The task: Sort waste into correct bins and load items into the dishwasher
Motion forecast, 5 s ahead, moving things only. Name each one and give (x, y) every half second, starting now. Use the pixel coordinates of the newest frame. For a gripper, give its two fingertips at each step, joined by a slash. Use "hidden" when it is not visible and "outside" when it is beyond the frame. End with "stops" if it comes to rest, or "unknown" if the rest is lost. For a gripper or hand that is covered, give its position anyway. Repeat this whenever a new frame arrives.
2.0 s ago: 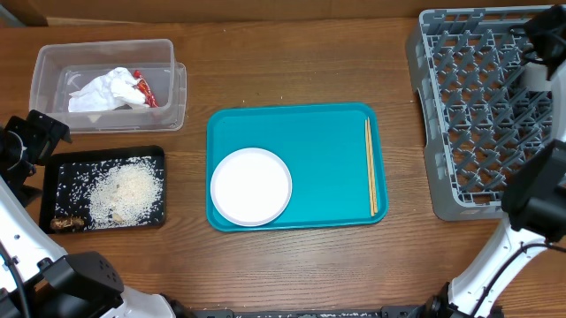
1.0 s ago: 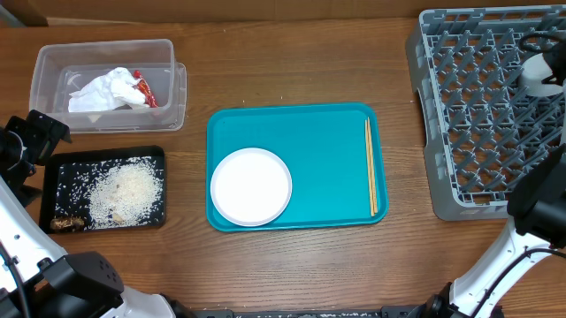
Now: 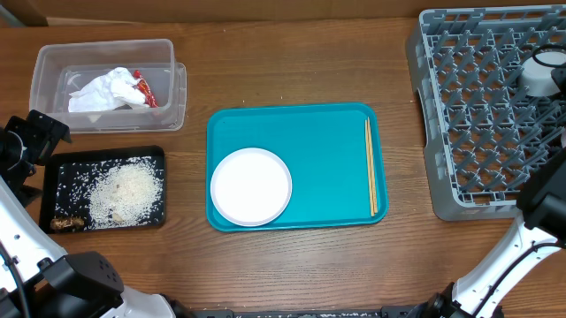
robot's right gripper: outside outside (557, 71)/(557, 71) outside outside (561, 48)/(562, 49) (548, 57)/(549, 58) (563, 51)/(564, 52) (553, 65)/(553, 65) (530, 39)/(543, 65) (379, 118)/(409, 129)

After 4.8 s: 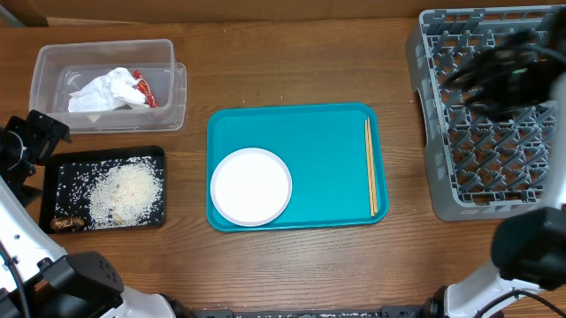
wooden chopstick: (369, 168) (369, 168) (369, 168) (369, 168) (369, 168) (368, 168) (368, 168) (366, 168) (364, 163) (387, 134) (457, 81)
robot's right gripper: (437, 90)/(455, 106) (350, 144)/(380, 149) (356, 155)/(373, 158) (359, 155)/(373, 157) (359, 161)/(372, 162) (357, 159)/(370, 161) (357, 157)/(371, 158) (357, 162)/(371, 163) (365, 166)/(365, 166) (380, 117)/(380, 117) (468, 71)/(469, 71)

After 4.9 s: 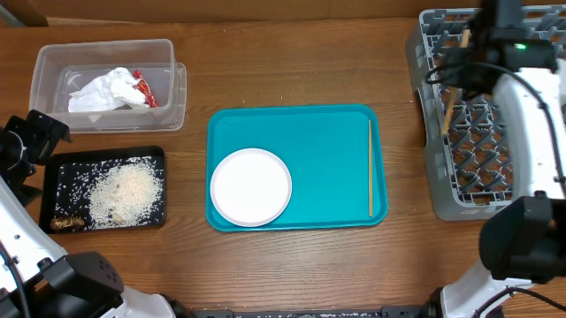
wooden chopstick: (371, 168) (371, 168) (371, 168) (371, 168) (371, 168) (371, 168) (368, 161) (441, 55) (460, 58) hidden hidden
robot's right gripper: (460, 73)/(460, 73) (463, 67)/(463, 67) (433, 89)/(465, 89) (423, 90)/(451, 96) (365, 135)/(381, 137) (360, 163)/(375, 165) (368, 165)/(368, 165) (449, 50)/(449, 50) (466, 55)/(466, 55) (438, 74)/(469, 77) (395, 91)/(422, 98)

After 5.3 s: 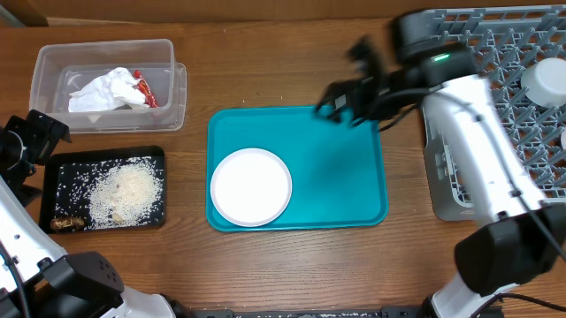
pale pink plate: (251, 186) (251, 186) (251, 186) (251, 186) (251, 186) (249, 187) (247, 188) (249, 187) (249, 187) (268, 170) (354, 105)
robot's right gripper: (304, 123)/(338, 118) (197, 192)/(231, 164) (210, 188)/(249, 175) (227, 187)/(256, 180) (298, 148)/(323, 151) (291, 169)/(310, 169) (287, 181)/(302, 181) (300, 171)/(321, 172) (274, 191)/(295, 188) (297, 192)/(297, 192) (407, 83)/(407, 83)

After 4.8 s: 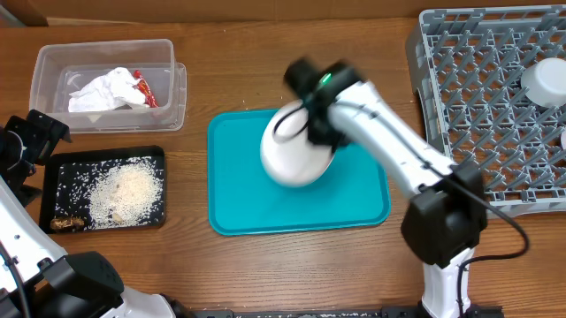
pale pink plate: (297, 144) (439, 46) (456, 38) (460, 41) (456, 51) stops
robot's right gripper: (345, 134)/(345, 134) (488, 52)/(489, 52) (513, 36)/(513, 36) (491, 61)/(492, 62) (463, 52)/(511, 65) (482, 91)/(539, 124) (425, 176)/(479, 198) (419, 186)/(472, 207) (411, 173)/(460, 194) (449, 183)/(485, 206) (452, 170)/(492, 183)

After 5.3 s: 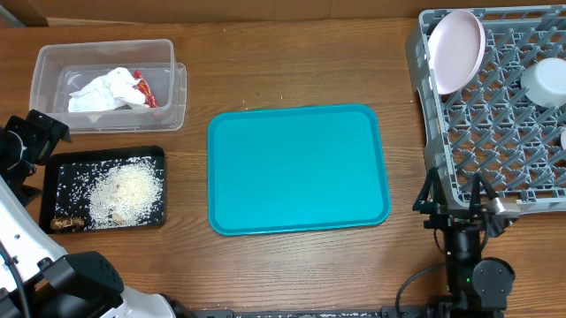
robot's left gripper: (42, 190)/(69, 142) (42, 190)/(69, 142) (42, 190)/(69, 142) (42, 190)/(69, 142) (42, 190)/(69, 142) (42, 191)/(70, 142) (66, 195)/(101, 155) (136, 178)/(177, 155) (170, 194)/(210, 182) (175, 199)/(213, 192) (172, 196)/(211, 191)
robot's right gripper: (432, 168)/(476, 172) (421, 174)/(467, 177) (417, 177)/(464, 177) stops

